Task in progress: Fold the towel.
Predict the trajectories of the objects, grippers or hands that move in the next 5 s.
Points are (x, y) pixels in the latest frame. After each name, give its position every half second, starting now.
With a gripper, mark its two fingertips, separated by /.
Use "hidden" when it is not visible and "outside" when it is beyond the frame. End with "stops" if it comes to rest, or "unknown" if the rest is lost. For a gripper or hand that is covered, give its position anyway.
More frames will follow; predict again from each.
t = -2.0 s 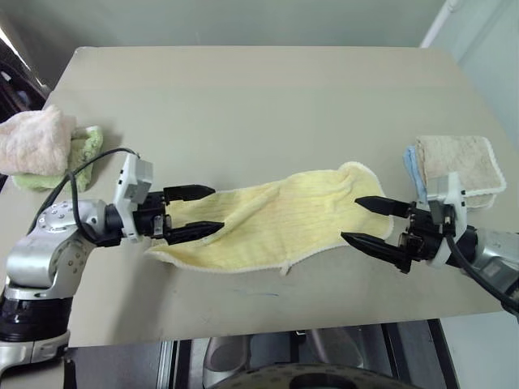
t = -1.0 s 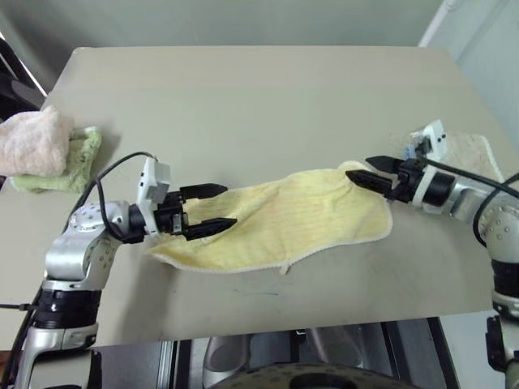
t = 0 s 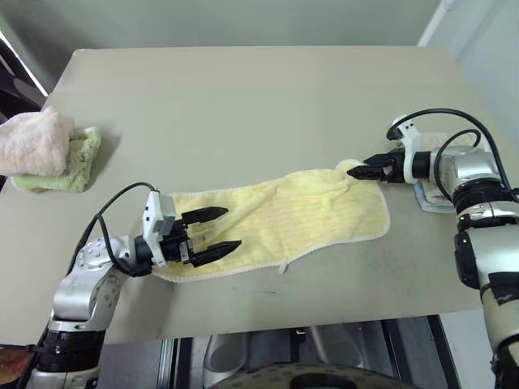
yellow towel: (272, 221) (272, 221) (272, 221) (270, 206) (278, 199) (285, 197) (281, 199) (286, 197) (273, 179) (255, 167) (264, 175)
left gripper: (229, 211)/(242, 241) (228, 211)/(242, 242) (228, 211)/(242, 242) (225, 146)/(247, 173) (208, 146)/(228, 167) (187, 174)/(201, 190) (176, 189)/(186, 203) (182, 185)/(186, 187) (169, 129)/(172, 132) (157, 96)/(160, 98) (171, 113)/(174, 115)
right gripper: (362, 161)/(346, 172) (353, 169)/(346, 173) (353, 169)/(346, 173) (362, 125)/(356, 128) (377, 115)/(372, 119) (391, 118)/(386, 122) (388, 118)/(384, 121) (392, 123)/(387, 126) (381, 153)/(377, 155) (359, 195)/(354, 198) (352, 202)/(345, 210)

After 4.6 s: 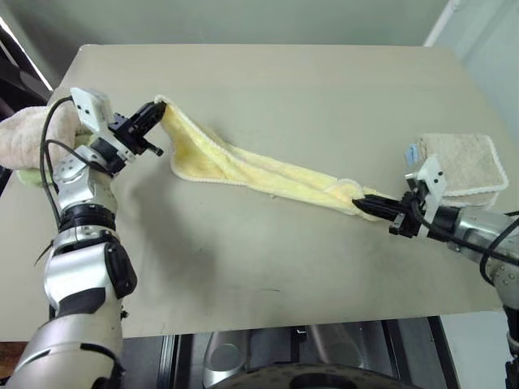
yellow towel: (257, 170) (265, 176) (273, 182) (278, 186) (276, 183) (283, 151) (282, 139) (272, 153) (262, 196) (260, 221) (267, 216)
left gripper: (163, 101)/(166, 104) (173, 116)/(176, 118) (184, 130)/(186, 133) (190, 139)/(193, 142) (191, 139)/(194, 142) (168, 97)/(171, 100) (145, 88)/(148, 91) (132, 121)/(134, 123) (122, 176)/(124, 179) (128, 193)/(131, 195) (154, 165)/(159, 168)
right gripper: (357, 199)/(352, 201) (351, 203)/(343, 212) (344, 207)/(334, 223) (340, 212)/(328, 231) (344, 200)/(337, 207) (386, 132)/(382, 134) (408, 111)/(405, 113) (401, 143)/(397, 145) (384, 224)/(380, 225) (376, 255)/(372, 257) (376, 225)/(372, 226)

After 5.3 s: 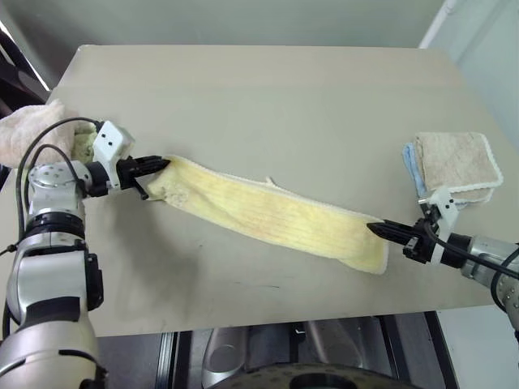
left gripper: (165, 158)/(171, 161) (157, 150)/(178, 168) (181, 130)/(204, 154) (228, 132)/(246, 162) (256, 158)/(268, 192) (267, 173)/(276, 208) (266, 172)/(275, 207) (264, 171)/(274, 205) stops
right gripper: (371, 224)/(366, 224) (377, 211)/(360, 226) (364, 219)/(356, 220) (343, 258)/(342, 248) (347, 279)/(345, 261) (372, 269)/(369, 242) (373, 263)/(370, 244) (375, 273)/(373, 253) (377, 283)/(376, 262) (376, 272)/(374, 250) (380, 264)/(377, 241)

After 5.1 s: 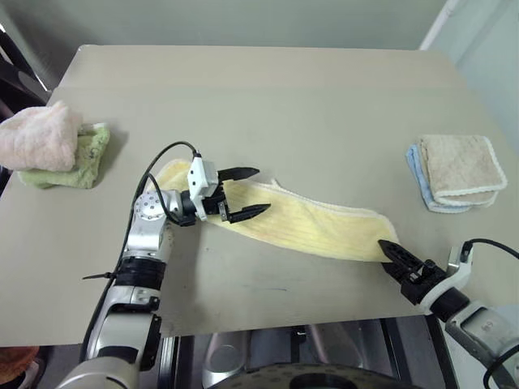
yellow towel: (272, 215) (281, 217) (315, 218) (310, 215) (296, 212) (283, 211) (280, 211) stops
left gripper: (260, 170)/(271, 205) (262, 166)/(272, 201) (260, 165)/(272, 198) (260, 163)/(272, 197) (261, 162)/(272, 196) (262, 160)/(273, 194) (262, 160)/(273, 194) (272, 140)/(285, 174) (305, 186)/(311, 201) (320, 217)/(323, 220) (308, 222)/(310, 225)
right gripper: (381, 263)/(378, 240) (396, 253)/(392, 246) (435, 237)/(432, 231) (415, 210)/(412, 205) (365, 206)/(362, 201) (315, 220)/(311, 216) (307, 221)/(303, 217) (344, 199)/(338, 187) (345, 183)/(341, 180) (338, 177)/(335, 180) (326, 185)/(323, 187)

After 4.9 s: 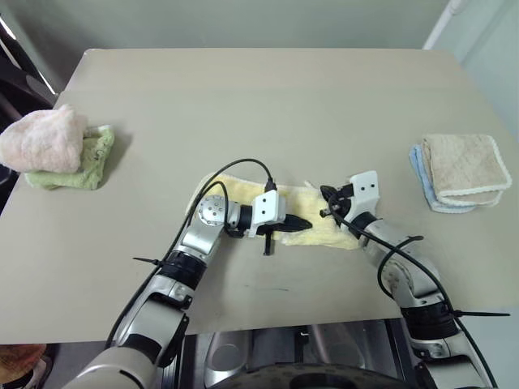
yellow towel: (277, 211) (278, 213) (277, 212) (275, 212) (271, 213) (269, 213) (270, 213) (272, 213) (273, 212) (281, 207) (304, 207)
left gripper: (311, 224)/(313, 226) (296, 216)/(298, 219) (301, 202)/(304, 204) (285, 168)/(288, 176) (216, 166)/(227, 182) (175, 188)/(181, 190) (177, 196)/(182, 193) (188, 199)/(193, 195) (200, 203)/(204, 198) (214, 171)/(218, 168) (290, 184)/(293, 182)
right gripper: (323, 186)/(319, 188) (339, 183)/(336, 185) (316, 215)/(312, 217) (307, 222)/(304, 224) (311, 199)/(305, 209) (306, 185)/(292, 205) (305, 186)/(289, 210) (304, 190)/(290, 217) (304, 194)/(291, 224) (321, 187)/(306, 215) (352, 189)/(331, 212)

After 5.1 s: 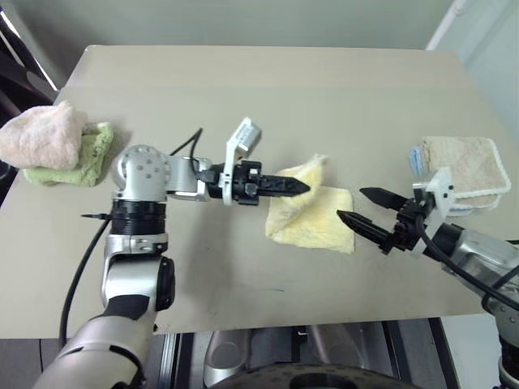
yellow towel: (310, 207) (312, 216) (316, 219) (318, 220) (319, 220) (318, 220) (315, 220) (319, 221) (319, 223) (317, 222) (317, 219)
left gripper: (307, 190)/(311, 188) (328, 217)/(331, 216) (346, 233)/(349, 232) (343, 216)/(347, 215) (311, 162)/(322, 187) (311, 195)/(317, 209) (307, 230)/(309, 232) (314, 221)/(317, 223) (304, 212)/(306, 214) (302, 214)/(305, 216) (302, 203)/(304, 204)
right gripper: (359, 190)/(337, 211) (380, 190)/(354, 207) (384, 186)/(355, 204) (381, 184)/(354, 203) (337, 194)/(333, 198) (327, 200)/(324, 203) (319, 207)/(316, 210) (340, 199)/(333, 202) (360, 200)/(347, 204) (356, 212)/(343, 216) (349, 199)/(345, 200)

